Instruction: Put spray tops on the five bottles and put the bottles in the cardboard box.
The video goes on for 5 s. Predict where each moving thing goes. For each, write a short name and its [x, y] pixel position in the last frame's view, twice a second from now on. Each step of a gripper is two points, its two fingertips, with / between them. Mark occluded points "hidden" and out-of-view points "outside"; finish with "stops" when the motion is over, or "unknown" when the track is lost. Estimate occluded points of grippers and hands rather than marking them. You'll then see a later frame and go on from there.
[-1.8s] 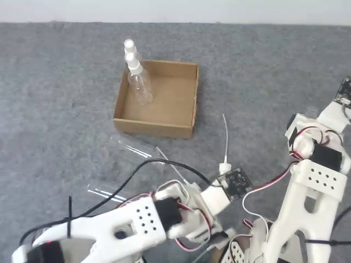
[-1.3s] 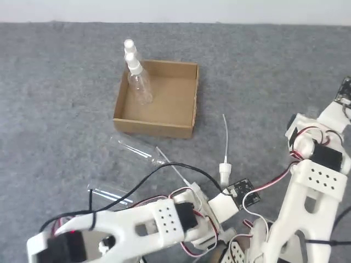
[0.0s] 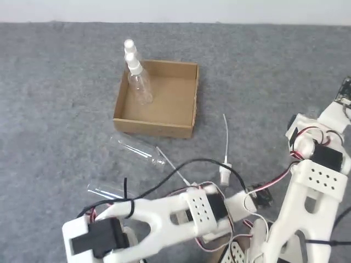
white spray top with tube: hidden hidden [188, 219] [186, 216] hidden hidden hidden hidden hidden [138, 97] [129, 95]
clear plastic bottle: [300, 139] [300, 139] [300, 139] [300, 139] [300, 139] [296, 138] [292, 136] [282, 130] [264, 116] [246, 101] [224, 108]
left gripper: [216, 228]/[220, 237] [202, 202]/[207, 209] [201, 202]/[207, 210] [201, 203]/[207, 210] [205, 211]/[210, 219] [193, 194]/[199, 202] [181, 178]/[188, 185] [166, 156]/[177, 162] [149, 126]/[165, 131] [132, 97]/[152, 100] [117, 87]/[141, 88]
right gripper: [290, 127]/[314, 137] [290, 127]/[314, 137] [290, 127]/[314, 137] [288, 129]/[313, 138] [288, 129]/[313, 138] [284, 126]/[310, 135] [280, 123]/[306, 131] [269, 116]/[297, 123] [249, 104]/[279, 107] [229, 91]/[260, 91] [209, 101]/[235, 98]

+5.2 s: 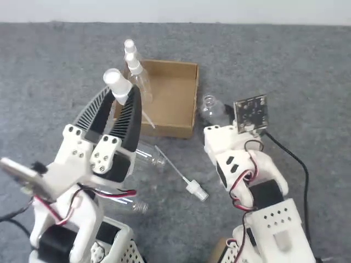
white spray top with tube: [124, 94] [94, 111] [99, 110] [103, 109] [118, 111] [139, 115] [147, 118] [152, 126] [157, 133] stops
clear plastic bottle: [215, 115] [188, 129] [178, 137] [169, 145] [167, 146] [170, 143] [172, 142] stops
left gripper: [110, 85]/[136, 85] [78, 105]/[101, 102] [82, 104]/[104, 101] [87, 103]/[108, 99] [103, 103]/[123, 100] [126, 107]/[146, 106] [134, 107]/[154, 108] [129, 106]/[147, 107] [119, 104]/[135, 104] [105, 102]/[120, 101] [123, 107]/[137, 108]
right gripper: [201, 110]/[225, 104] [169, 126]/[195, 116] [158, 134]/[182, 121] [147, 143]/[169, 127] [144, 145]/[167, 128] [148, 143]/[169, 126] [150, 142]/[171, 124] stops

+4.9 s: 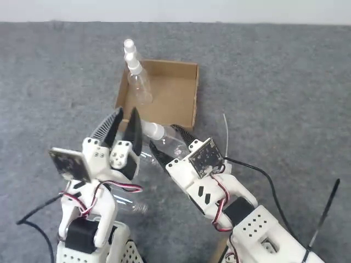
white spray top with tube: [157, 133] [157, 133] [156, 133] [158, 134] [163, 135] [168, 137] [173, 140] [179, 145] [180, 146] [180, 146] [185, 145]
clear plastic bottle: [173, 142] [173, 143] [173, 144] [174, 144] [176, 145] [178, 146] [179, 147] [179, 146] [178, 142] [179, 143] [185, 143]
left gripper: [121, 107]/[135, 107] [132, 110]/[146, 111] [126, 110]/[140, 110] [112, 108]/[126, 108] [128, 109]/[142, 110] [140, 111]/[154, 114] [148, 115]/[161, 119] [155, 120]/[168, 124] [139, 116]/[153, 120] [96, 113]/[110, 112] [97, 122]/[110, 121]
right gripper: [150, 140]/[172, 124] [151, 142]/[172, 126] [151, 143]/[172, 127] [151, 142]/[173, 127] [153, 142]/[175, 126] [155, 143]/[177, 126] [158, 147]/[179, 127] [160, 148]/[181, 128] [163, 144]/[184, 125] [164, 142]/[185, 127] [169, 141]/[191, 126]

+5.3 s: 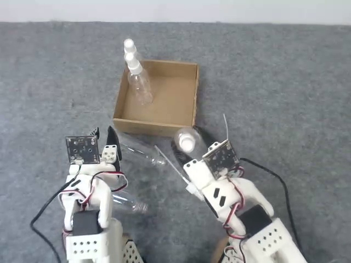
white spray top with tube: [188, 144] [183, 114] [173, 83] [167, 67] [166, 59] [169, 63] [176, 55] [180, 55] [185, 56] [186, 59] [186, 59]
clear plastic bottle: [188, 144] [185, 116] [176, 89] [172, 79] [172, 75] [173, 78] [177, 72] [179, 72] [184, 73] [185, 77] [186, 78]
left gripper: [98, 127]/[110, 125] [98, 127]/[110, 125] [99, 127]/[110, 125] [95, 127]/[107, 126] [92, 128]/[103, 126] stops
right gripper: [172, 140]/[194, 126] [167, 111]/[192, 97] [157, 84]/[183, 71] [155, 73]/[179, 64] [158, 66]/[179, 61] [160, 69]/[181, 64] [166, 62]/[187, 60] [168, 63]/[190, 60] [171, 69]/[195, 66] [172, 79]/[196, 75] [175, 86]/[198, 81]

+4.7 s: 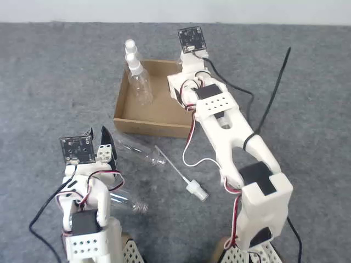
clear plastic bottle: [137, 150] [137, 150] [137, 150] [137, 150] hidden hidden hidden hidden [139, 138] [142, 122] [157, 109]
left gripper: [92, 128]/[103, 126] [91, 128]/[102, 126] [85, 129]/[97, 126] [70, 131]/[82, 127] [59, 133]/[71, 128] [51, 136]/[62, 130] [48, 136]/[59, 130] stops
right gripper: [173, 84]/[196, 78] [177, 88]/[200, 83] [175, 101]/[199, 94] [162, 129]/[184, 118] [151, 148]/[169, 132] [143, 160]/[158, 142] [143, 164]/[154, 147] [143, 162]/[154, 148] [138, 159]/[154, 141] [139, 150]/[160, 132] [150, 135]/[173, 119]

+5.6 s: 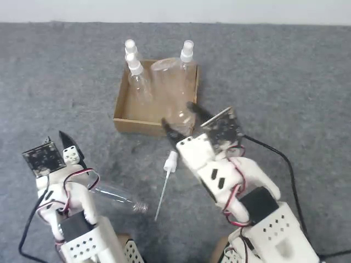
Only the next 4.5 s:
clear plastic bottle: [173, 93] [212, 91] [236, 110] [260, 129] [284, 128] [286, 126] hidden hidden hidden hidden
right gripper: [163, 119]/[188, 104] [195, 115]/[224, 103] [217, 128]/[243, 123] [239, 141]/[263, 143] [258, 133]/[278, 148] [259, 130]/[276, 145] [261, 141]/[273, 157] [258, 138]/[273, 152] [255, 135]/[273, 148] [252, 132]/[273, 145]

